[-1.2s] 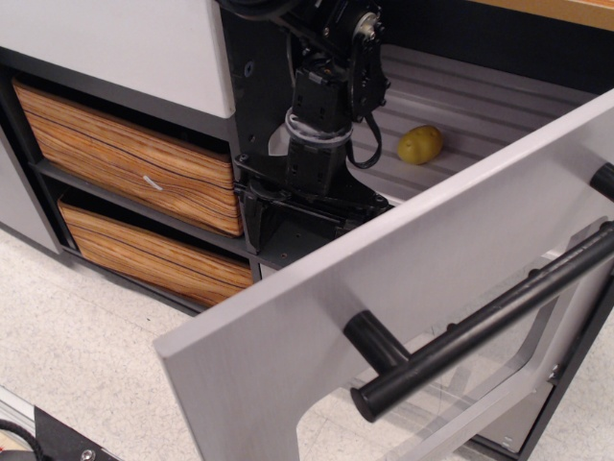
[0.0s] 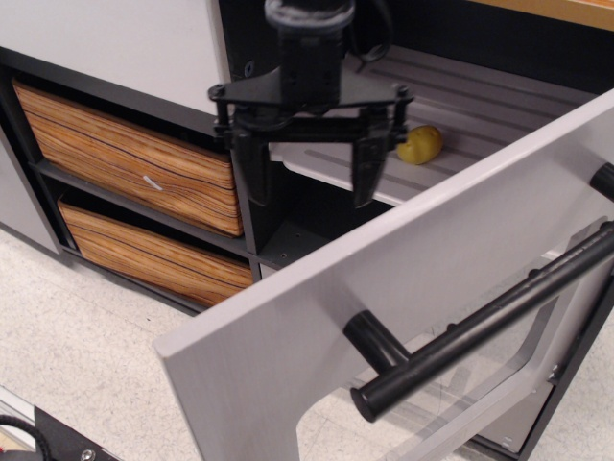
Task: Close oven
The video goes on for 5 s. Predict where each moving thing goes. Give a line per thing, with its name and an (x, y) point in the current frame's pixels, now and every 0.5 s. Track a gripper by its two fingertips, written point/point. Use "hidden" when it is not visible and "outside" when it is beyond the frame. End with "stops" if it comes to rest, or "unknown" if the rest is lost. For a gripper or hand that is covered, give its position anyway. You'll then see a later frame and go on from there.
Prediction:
gray oven door with window and black handle: (400, 340) (400, 340) (400, 340) (400, 340) (388, 316) (374, 282) (370, 235) (374, 215) (381, 199) (388, 186) (404, 171)
black robot gripper: (260, 205)/(361, 206) (326, 201)/(446, 183) (405, 188)/(543, 157) (509, 226)/(606, 184) (484, 242)/(585, 206) (422, 232)/(539, 204) (360, 206)/(474, 190) (349, 243)/(459, 239) (362, 259)/(459, 262) (356, 238)/(451, 240) (343, 182)/(436, 179)

